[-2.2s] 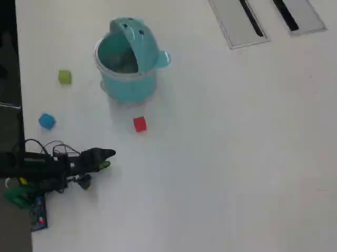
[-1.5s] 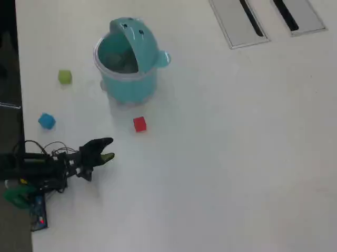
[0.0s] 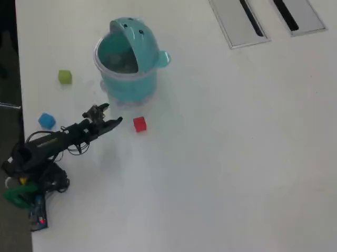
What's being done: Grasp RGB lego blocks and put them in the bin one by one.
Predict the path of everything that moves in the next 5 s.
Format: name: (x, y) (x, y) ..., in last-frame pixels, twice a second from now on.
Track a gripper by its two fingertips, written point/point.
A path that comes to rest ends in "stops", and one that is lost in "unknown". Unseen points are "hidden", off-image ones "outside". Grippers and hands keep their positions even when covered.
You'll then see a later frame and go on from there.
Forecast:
red block: (140, 124) (140, 124) (140, 124) (140, 124) (141, 123) (140, 116) (136, 108) (126, 93) (108, 66) (103, 48) (112, 47)
gripper: (111, 107)/(118, 114) (125, 109)/(130, 116) (136, 112)/(142, 120) (137, 118)/(143, 126) (140, 118)/(144, 124) (139, 115)/(143, 119) (136, 106)/(140, 110) (134, 94)/(138, 99) (107, 58)/(113, 62) (96, 35)/(103, 38) (113, 38)/(119, 41)

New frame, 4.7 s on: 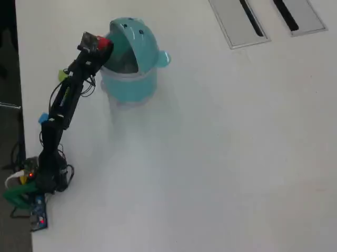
red block: (104, 45) (117, 48) (123, 66) (126, 69) stops
gripper: (101, 36)/(107, 39) (118, 42)/(124, 45) (119, 43)/(126, 47) (111, 38)/(119, 42) (94, 39)/(103, 43) (79, 66)/(89, 69) (62, 82)/(72, 84) (54, 92)/(64, 93) (58, 93)/(67, 92) (55, 88)/(64, 86) (53, 84)/(61, 81)

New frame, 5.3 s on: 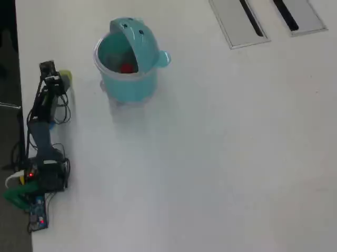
green block: (65, 77) (64, 75) (63, 74) (62, 75) (56, 80) (57, 78) (72, 66) (90, 47) (110, 48) (114, 59) (119, 70)
gripper: (54, 80)/(63, 78) (56, 73)/(64, 72) (62, 71)/(70, 69) (60, 77)/(66, 76) (56, 85)/(62, 84) (54, 77)/(60, 77) (66, 61)/(73, 62) (89, 44)/(95, 46) (109, 46)/(115, 48) (107, 46)/(116, 49) (89, 66)/(98, 68)

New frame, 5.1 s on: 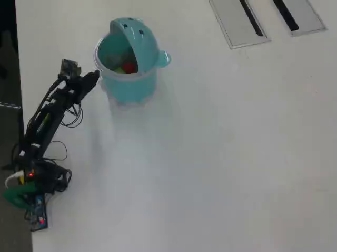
blue block: hidden hidden (47, 121) (47, 121) (47, 121) (46, 120) (46, 119) (44, 116) (50, 102) (63, 82) (82, 58)
gripper: (83, 68)/(92, 70) (60, 92)/(69, 91) (51, 107)/(61, 105) (47, 120)/(57, 117) (45, 123)/(54, 117) (43, 125)/(52, 119) (42, 123)/(50, 117) (45, 121)/(50, 117) (44, 102)/(50, 100) (58, 78)/(65, 78) (78, 54)/(85, 56)

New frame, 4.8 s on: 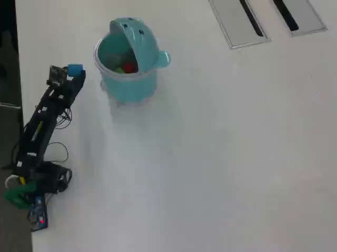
blue block: (75, 70) (96, 53) (110, 54) (121, 60) (132, 66) (135, 68) stops
gripper: (72, 65)/(79, 67) (91, 41)/(98, 43) (116, 46)/(124, 50) (110, 50)/(119, 54) (98, 60)/(108, 66) (91, 70)/(102, 78) (93, 81)/(102, 91) (107, 98)/(113, 108) (111, 110)/(117, 120) (112, 125)/(117, 134) (111, 136)/(115, 144)

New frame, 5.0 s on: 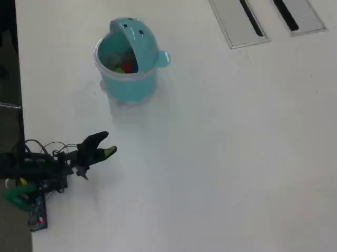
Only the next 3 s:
gripper: (111, 135)/(115, 144) (111, 138)/(115, 147) (116, 147)/(115, 156) (114, 154)/(110, 161) stops

